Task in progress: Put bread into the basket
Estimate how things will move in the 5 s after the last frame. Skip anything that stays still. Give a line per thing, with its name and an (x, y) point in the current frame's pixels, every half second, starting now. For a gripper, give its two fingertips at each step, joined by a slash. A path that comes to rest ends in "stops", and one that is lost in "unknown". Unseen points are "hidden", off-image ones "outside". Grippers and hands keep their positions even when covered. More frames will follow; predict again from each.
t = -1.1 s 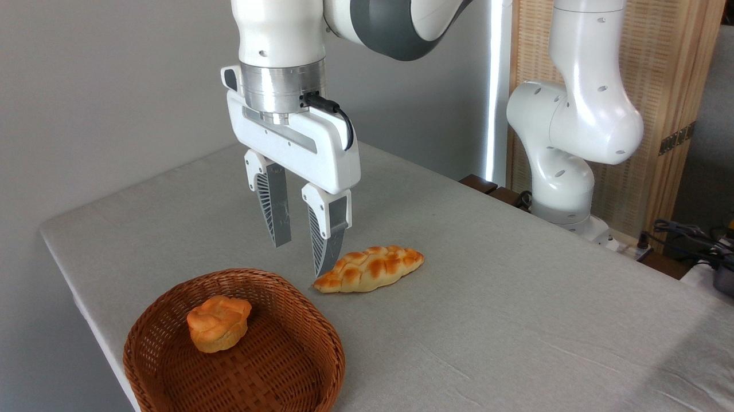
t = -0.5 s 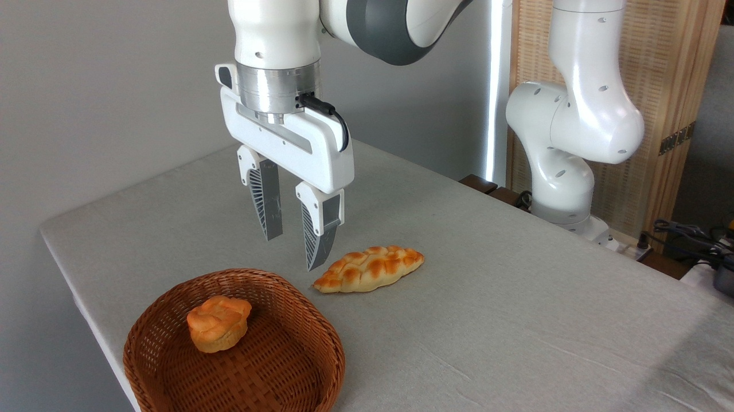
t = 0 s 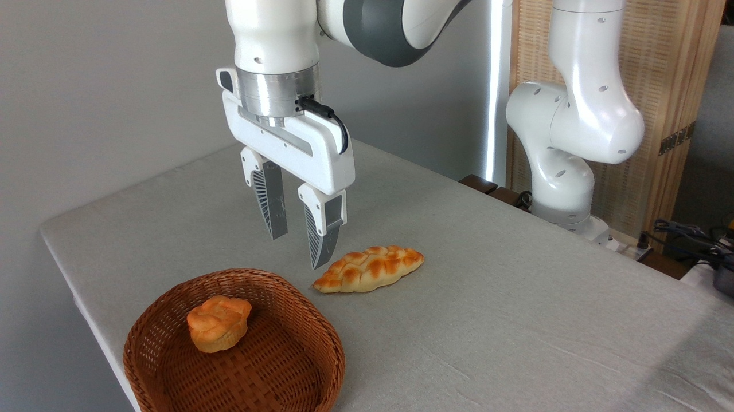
long golden bread loaf: (369, 269) (369, 269) (369, 269) (369, 269) (369, 269) (369, 269) (369, 269) (369, 269) (360, 261) (311, 296) (263, 332)
robot gripper: (280, 237)/(318, 268) (304, 237)/(334, 269) (345, 244)/(366, 277) (361, 249)/(381, 282) (362, 252)/(382, 285) (360, 254)/(381, 287) (354, 259)/(372, 292) (358, 267)/(370, 290) (350, 254)/(359, 274) (300, 268)/(312, 296) (250, 283)/(266, 318)

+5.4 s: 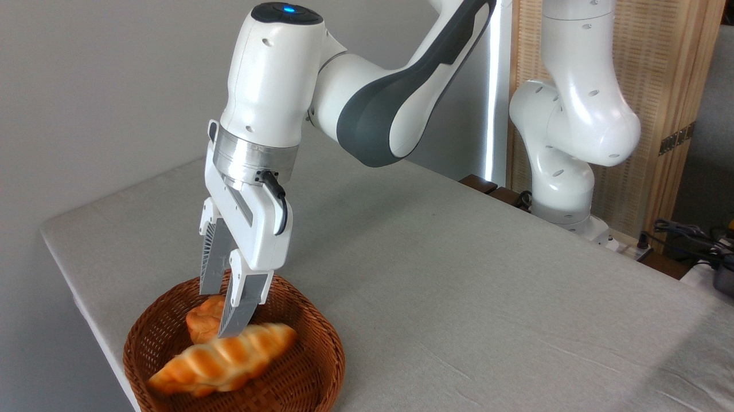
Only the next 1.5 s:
long golden bread loaf: (224, 360) (238, 387) stops
robot gripper: (210, 294)/(228, 336) (204, 281)/(223, 325) (217, 253)/(243, 292) (249, 240)/(281, 274)

